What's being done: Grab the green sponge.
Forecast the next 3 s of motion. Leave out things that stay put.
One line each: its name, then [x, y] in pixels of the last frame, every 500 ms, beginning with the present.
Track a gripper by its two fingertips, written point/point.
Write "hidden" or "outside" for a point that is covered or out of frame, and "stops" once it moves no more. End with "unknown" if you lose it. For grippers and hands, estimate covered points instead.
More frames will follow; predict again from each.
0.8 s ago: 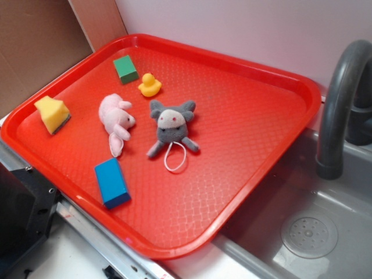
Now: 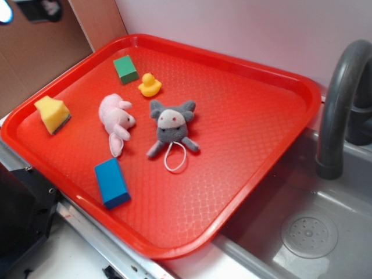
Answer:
yellow sponge with dark green pad: [53, 115] [53, 115] [53, 115] [54, 114] [56, 111] [72, 77] [88, 44]
robot's right gripper: [18, 26]/[58, 26] [35, 71]/[79, 60] [36, 106]/[77, 91] [42, 123]/[80, 107] [61, 128]/[87, 118] [80, 92]/[103, 95] [107, 35]/[124, 47]

